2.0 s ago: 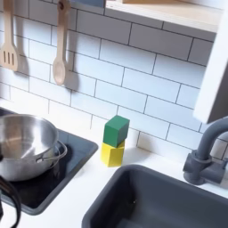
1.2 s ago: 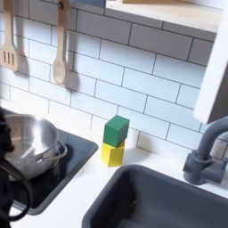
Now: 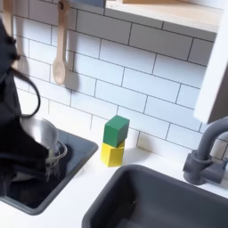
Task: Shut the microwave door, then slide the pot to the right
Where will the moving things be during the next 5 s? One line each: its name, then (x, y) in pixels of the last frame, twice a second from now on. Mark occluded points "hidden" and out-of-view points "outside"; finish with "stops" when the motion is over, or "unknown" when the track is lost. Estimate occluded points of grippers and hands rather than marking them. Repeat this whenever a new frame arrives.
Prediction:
gripper: outside (3, 128) outside outside outside outside (0, 13) outside outside outside outside

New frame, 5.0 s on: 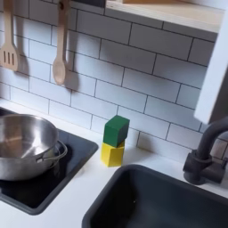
gripper: outside outside (24, 2) (33, 39) (18, 96) (7, 164) (10, 193) (19, 198) (27, 210) (11, 226) outside

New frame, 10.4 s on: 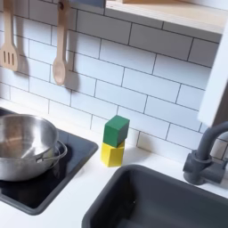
white microwave door: (218, 81) (218, 81) (218, 81) (218, 81) (218, 81) (218, 81) (218, 81) (218, 79) (218, 71) (205, 40) (194, 26)
gripper: outside outside outside outside outside outside outside outside outside outside (118, 203)

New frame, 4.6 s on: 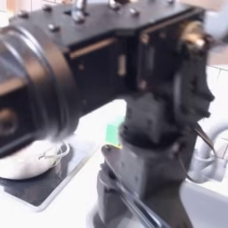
white microwave door: (203, 34) (191, 23) (185, 20) (184, 18) (183, 17) (182, 16) (182, 13) (182, 12) (182, 10) (182, 10) (183, 8)
gripper: outside (113, 196) (89, 173) (82, 169) (86, 169) (105, 141) (106, 117) (106, 115) (110, 120) (111, 120) (115, 118)

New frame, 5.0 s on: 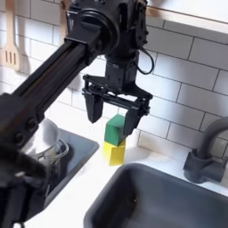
gripper: (115, 118) (116, 117) (114, 119) (95, 128) (71, 151) (49, 175) (47, 176) (47, 176) (59, 173) (62, 167) (55, 141)

